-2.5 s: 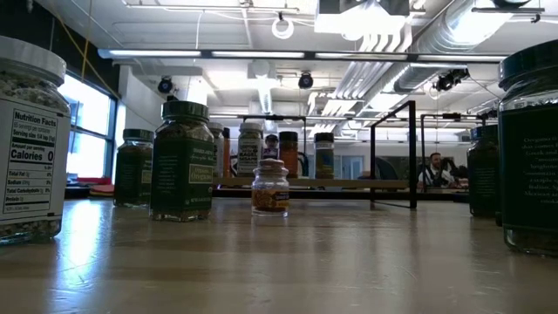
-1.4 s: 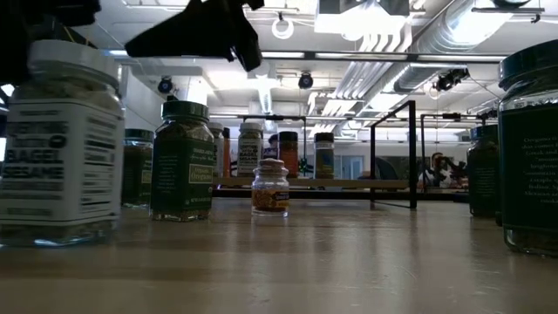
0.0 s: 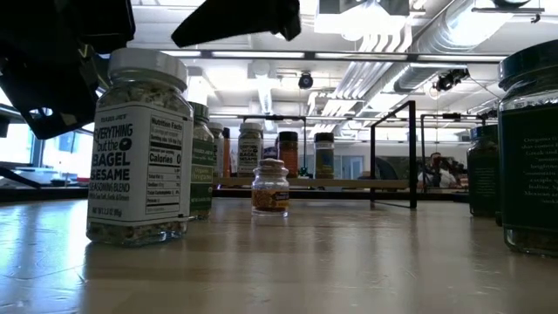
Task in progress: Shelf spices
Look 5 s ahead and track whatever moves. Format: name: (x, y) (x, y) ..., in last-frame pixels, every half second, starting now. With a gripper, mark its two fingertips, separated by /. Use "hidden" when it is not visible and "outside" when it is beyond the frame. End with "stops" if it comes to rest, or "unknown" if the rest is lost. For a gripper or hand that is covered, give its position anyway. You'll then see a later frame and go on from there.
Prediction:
white-lidded bagel seasoning jar: (139, 147) (138, 147) (132, 146) (134, 147) (134, 147) (131, 147) (201, 24) (268, 33) (287, 103) (289, 141) (286, 148)
robot's left gripper: (83, 113)/(66, 72) (70, 110)/(49, 67) (67, 111)/(46, 66) (67, 110)/(46, 66) (61, 110)/(38, 64) (60, 110)/(38, 64) outside outside outside outside outside
robot's right gripper: outside/(177, 43) (125, 55)/(180, 92) (117, 42)/(173, 79) (101, 30)/(170, 79) (112, 71)/(177, 105) (114, 83)/(160, 109) outside outside/(288, 8) (291, 98)/(283, 105) (286, 121)/(280, 126) (282, 130)/(277, 135)

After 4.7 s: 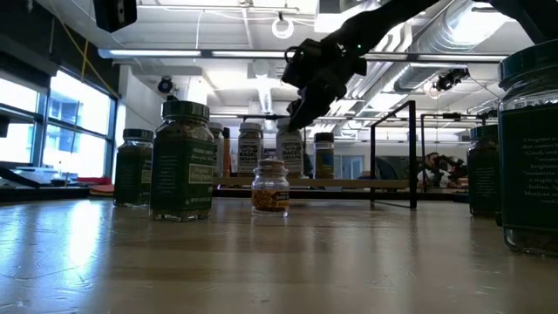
robot's right gripper: (289, 129)/(282, 135) (283, 132)/(278, 137) (287, 133)/(284, 137) (291, 130)/(287, 135) (289, 102)/(287, 109) (284, 101)/(280, 110) (281, 122)/(274, 125) (284, 132)/(277, 135) (282, 132)/(281, 136) (285, 135)/(287, 139) (284, 135)/(287, 139)

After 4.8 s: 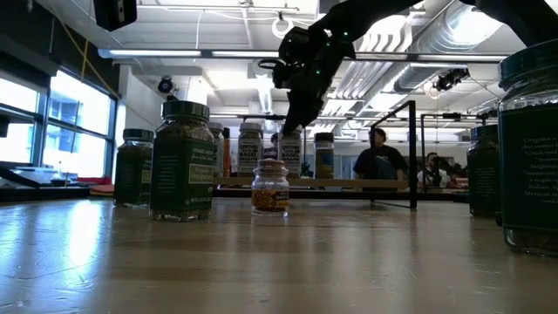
robot's left gripper: outside outside outside outside outside (16, 8)/(13, 2) outside outside outside outside outside
robot's right gripper: (285, 135)/(287, 139) (284, 135)/(287, 139) (284, 135)/(287, 140) (278, 126)/(280, 131) (263, 66)/(265, 74) outside/(243, 10) outside/(242, 9) outside/(241, 7) outside/(241, 7) outside/(242, 8) outside

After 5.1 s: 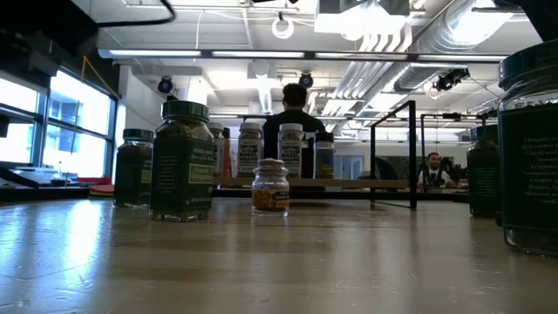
white-lidded bagel seasoning jar: hidden hidden (115, 162) (119, 163) (119, 163) (119, 163) (119, 163) (119, 163) (121, 163) (128, 164) (133, 164)
robot's left gripper: outside (83, 136)/(80, 125) (135, 130)/(138, 121) (131, 68)/(141, 52) outside outside outside (6, 40)/outside (54, 129)/(48, 114) (106, 132)/(103, 122) (111, 134)/(107, 123)
robot's right gripper: outside outside outside outside outside outside (126, 22)/(157, 55) (98, 88)/(132, 112) (102, 93)/(135, 114) (109, 100)/(142, 119) (118, 121)/(150, 136)

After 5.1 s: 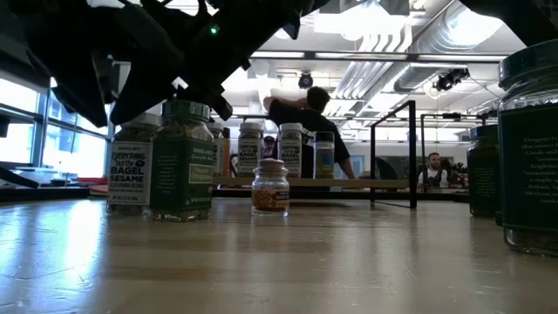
white-lidded bagel seasoning jar: (134, 164) (180, 95) (226, 26) (308, 64) (325, 119) (326, 137) (326, 146) (326, 150) stops
robot's left gripper: (103, 128)/(98, 116) (80, 68)/(72, 55) (91, 11)/outside (102, 7)/outside (104, 4)/outside outside stops
robot's right gripper: (118, 121)/(150, 135) (124, 124)/(145, 133) outside/(211, 9) (320, 28)/(322, 39) (317, 100)/(320, 107) (318, 122)/(318, 128) (320, 126)/(321, 132) (319, 126)/(320, 131) (313, 109)/(314, 116) (324, 78)/(322, 87) (325, 125)/(326, 128)

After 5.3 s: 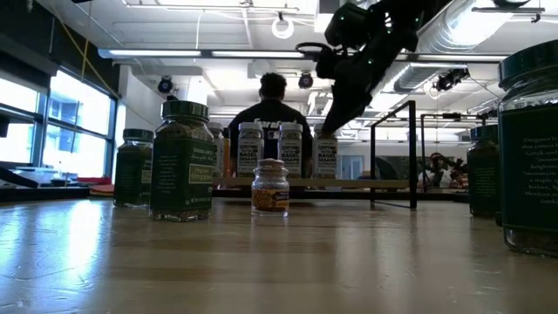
robot's left gripper: outside outside outside outside outside outside outside outside (184, 14)/(188, 1) (251, 107)/(251, 106) (253, 145)/(253, 145)
robot's right gripper: (323, 134)/(324, 135) (317, 137)/(318, 138) (314, 135)/(316, 137) (308, 107)/(309, 109) (289, 131)/(291, 132) (286, 143)/(288, 144) (283, 140)/(285, 141) (283, 106)/(285, 108) (313, 62)/(316, 64) (359, 36)/(359, 36) (367, 26)/(367, 26)

